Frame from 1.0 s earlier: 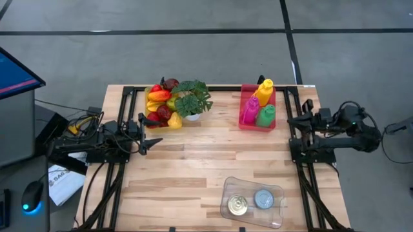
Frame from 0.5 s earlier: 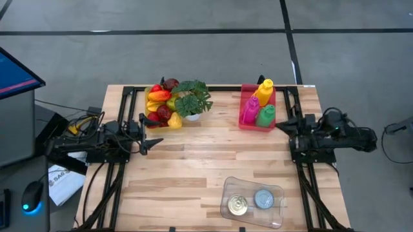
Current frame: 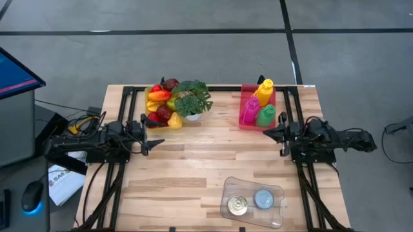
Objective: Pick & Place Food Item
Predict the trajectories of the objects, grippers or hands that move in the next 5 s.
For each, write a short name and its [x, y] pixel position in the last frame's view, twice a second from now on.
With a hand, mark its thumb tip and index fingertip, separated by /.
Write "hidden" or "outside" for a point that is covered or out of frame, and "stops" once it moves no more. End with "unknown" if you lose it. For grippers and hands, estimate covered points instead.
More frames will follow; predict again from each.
human hand: outside outside outside outside outside outside outside [21, 195]/[33, 191] [25, 191]/[37, 188] [29, 190]/[40, 188] [29, 189]/[41, 188]

